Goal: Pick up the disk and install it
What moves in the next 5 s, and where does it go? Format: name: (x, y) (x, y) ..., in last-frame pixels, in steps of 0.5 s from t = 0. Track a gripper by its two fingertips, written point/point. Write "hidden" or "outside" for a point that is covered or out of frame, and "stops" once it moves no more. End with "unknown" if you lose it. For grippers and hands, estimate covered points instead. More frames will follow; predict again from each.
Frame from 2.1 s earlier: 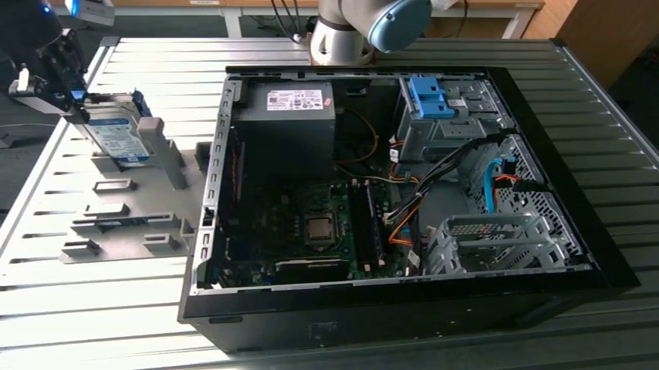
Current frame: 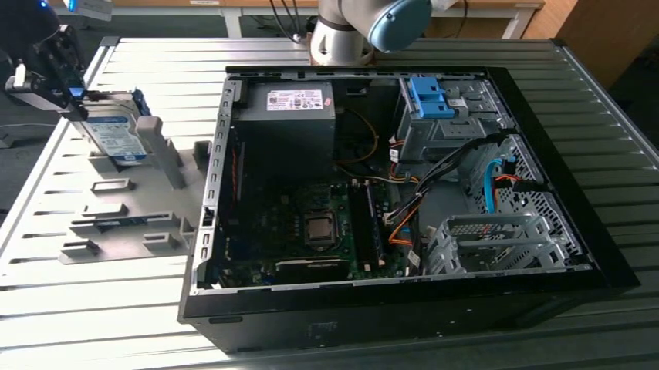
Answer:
hard disk in blue caddy: (118, 131) (118, 131) (117, 131) (117, 131) (116, 131) (115, 130) (115, 129) (114, 129) (113, 126) (111, 123) (109, 120)
gripper: (88, 106)/(82, 119) (88, 106)/(82, 119) (88, 104)/(80, 120) (88, 104)/(80, 120) (88, 106)/(82, 119) (88, 106)/(82, 119) (87, 105)/(81, 118) (85, 102)/(79, 115) (84, 100)/(78, 113) (82, 97)/(75, 110) (79, 93)/(73, 106)

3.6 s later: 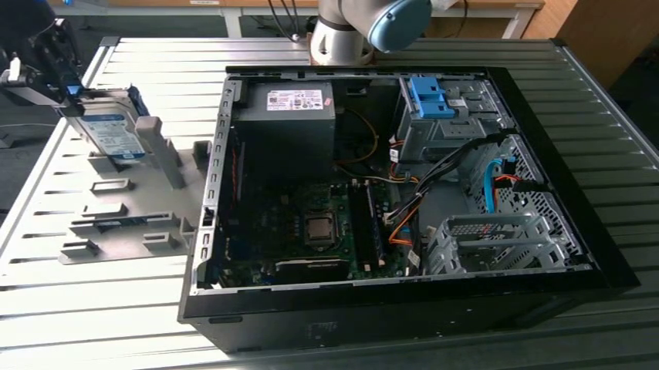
hard disk in blue caddy: (114, 128) (112, 126) (110, 123) (109, 120) (108, 118) (107, 117) (107, 115) stops
gripper: (85, 102)/(79, 115) (83, 100)/(77, 113) (81, 97)/(75, 109) (79, 92)/(72, 105) (77, 89)/(70, 102) (76, 89)/(69, 101) (75, 88)/(69, 101) (75, 86)/(68, 99) stops

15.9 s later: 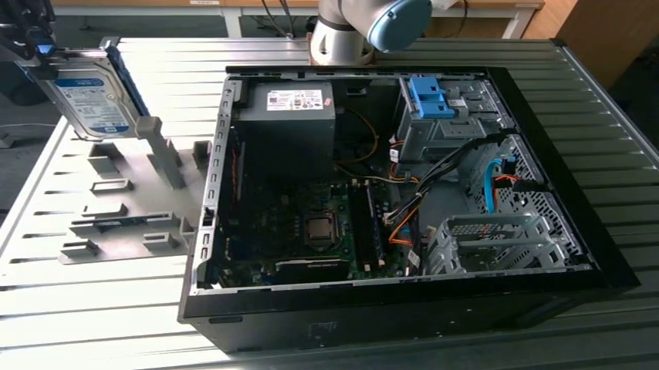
hard disk in blue caddy: (96, 94) (94, 92) (94, 91) (93, 89) (92, 88) (92, 86) (91, 85) (90, 83) (89, 81) stops
gripper: (60, 65)/(53, 78) (59, 63)/(52, 76) (59, 62)/(51, 75) (57, 60)/(50, 73) (56, 58)/(48, 71) (55, 56)/(47, 69) (54, 55)/(46, 67) (52, 53)/(44, 66) (51, 51)/(43, 64) stops

